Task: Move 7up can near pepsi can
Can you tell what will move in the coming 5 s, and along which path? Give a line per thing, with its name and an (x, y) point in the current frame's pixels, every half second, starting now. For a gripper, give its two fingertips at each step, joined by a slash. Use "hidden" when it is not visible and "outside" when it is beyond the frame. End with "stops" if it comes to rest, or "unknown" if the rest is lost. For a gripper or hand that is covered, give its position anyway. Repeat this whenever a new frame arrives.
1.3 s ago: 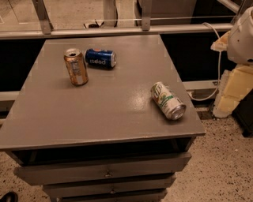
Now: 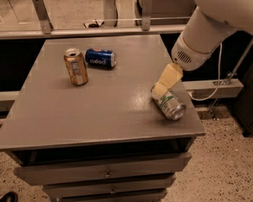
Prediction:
white and green 7up can: (168, 101) (168, 101) (168, 101) (169, 100) (172, 87) (174, 68) (176, 59) (172, 52) (156, 37) (141, 38) (133, 42)
robot gripper with yellow fingers: (155, 97)/(180, 61) (150, 97)/(178, 73) (148, 100)/(178, 83) (150, 100)/(174, 89) (153, 84)/(169, 75) (155, 62)/(169, 54) (158, 50)/(172, 43) (155, 43)/(168, 36) (142, 27)/(152, 21) (129, 29)/(138, 22) (123, 34)/(131, 27)

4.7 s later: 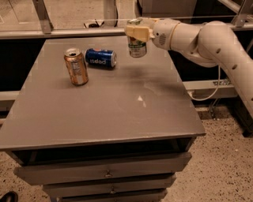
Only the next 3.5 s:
white and green 7up can: (136, 38) (131, 44) (129, 48) (128, 50) (128, 52) (127, 54) stops
robot gripper with yellow fingers: (125, 30)/(134, 23) (121, 36)/(130, 29) (120, 40)/(128, 33) (120, 42)/(129, 35) (119, 44)/(130, 35) (117, 50)/(136, 34) (128, 53)/(150, 33) (140, 52)/(160, 33)

